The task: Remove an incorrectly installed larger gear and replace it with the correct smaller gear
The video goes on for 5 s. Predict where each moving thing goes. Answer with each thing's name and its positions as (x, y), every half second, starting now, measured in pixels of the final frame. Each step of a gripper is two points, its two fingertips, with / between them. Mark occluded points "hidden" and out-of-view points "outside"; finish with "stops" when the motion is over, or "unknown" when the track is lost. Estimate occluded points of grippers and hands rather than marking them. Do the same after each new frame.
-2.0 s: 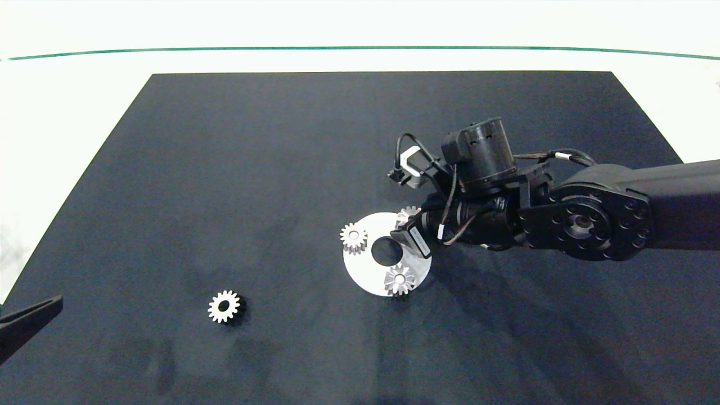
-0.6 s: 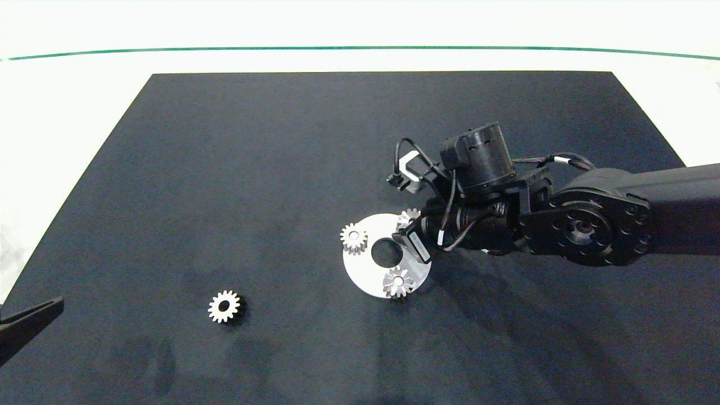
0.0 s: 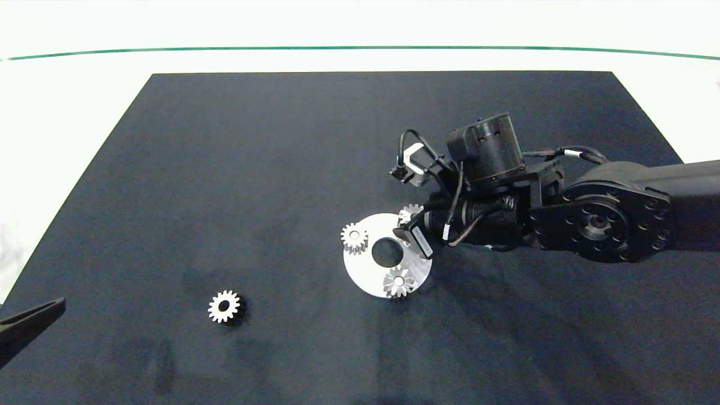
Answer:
larger silver gear: (411, 217) (422, 199) (485, 207) (509, 217) (527, 228) (529, 232) stops
robot's left gripper: outside/(59, 307) outside/(60, 310) outside/(56, 308) outside/(55, 312) outside/(59, 320) outside/(59, 321) outside/(69, 342) (21, 326)/(107, 361) (110, 288)/(180, 321) (157, 310)/(217, 345) (184, 301)/(241, 333)
robot's right gripper: (403, 221)/(415, 211) (412, 203)/(425, 193) (470, 210)/(484, 202) (511, 219)/(526, 212) (520, 228)/(534, 221) (502, 243)/(551, 220) (513, 236)/(565, 213) (557, 212)/(619, 189) (606, 200)/(678, 176) (624, 198)/(699, 175) (628, 199)/(703, 176)

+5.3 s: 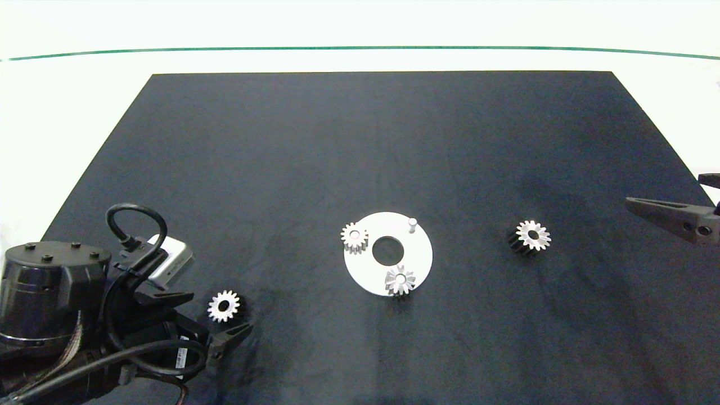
smaller silver gear: (226, 306) (226, 306) (226, 306) (226, 306) (226, 306) (227, 306) (227, 307) (226, 308) (229, 301) (254, 283) (315, 267)
robot's left gripper: (193, 299)/(248, 329) (201, 298)/(256, 327) (210, 295)/(257, 319) (213, 301)/(252, 321) (217, 302)/(247, 318) (222, 303)/(244, 314) (226, 307)/(240, 314) (228, 310)/(237, 315) (225, 301)/(234, 306) (252, 283)/(261, 289) (316, 263)/(326, 272)
robot's right gripper: (631, 198)/(707, 175) (634, 202)/(709, 179) (637, 201)/(713, 179) (639, 201)/(714, 179) (640, 200)/(716, 178) (642, 199)/(718, 177) (643, 199)/(719, 177) (643, 199)/(719, 177) (646, 198)/outside (659, 193)/outside (716, 187)/outside

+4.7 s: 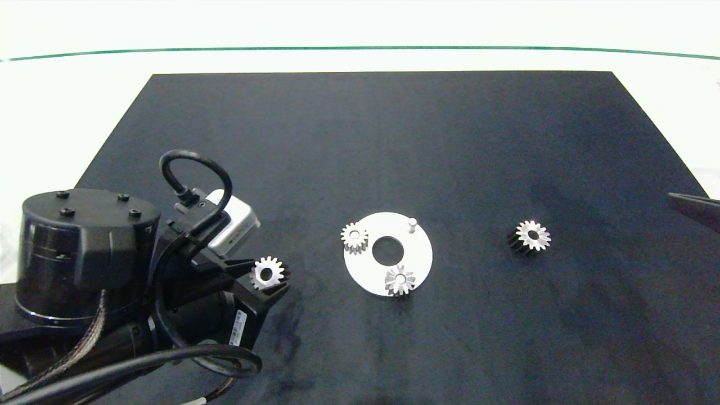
smaller silver gear: (268, 275) (338, 264) (371, 251) (401, 239) hidden hidden (419, 223) (413, 217) hidden hidden hidden
robot's left gripper: (268, 274)/(277, 282) (338, 262)/(348, 271) (378, 249)/(387, 257) (399, 239)/(408, 246) (422, 233)/(432, 240) (427, 226)/(436, 233) (416, 219)/(424, 225) (410, 215)/(418, 221) (415, 221)/(424, 228) (398, 210)/(449, 249) (400, 212)/(451, 253)
robot's right gripper: (674, 194)/outside outside outside outside outside outside stops

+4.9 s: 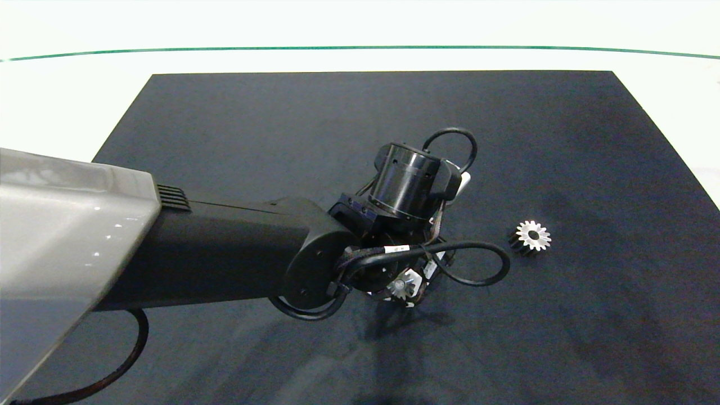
robot's left gripper: (401, 213)/(451, 253) (395, 206)/(448, 249) (381, 190)/(435, 232) (368, 184)/(419, 222) (386, 189)/(436, 229) (395, 187)/(446, 227) (392, 178)/(445, 218) (383, 176)/(435, 215) (377, 185)/(427, 224) stops

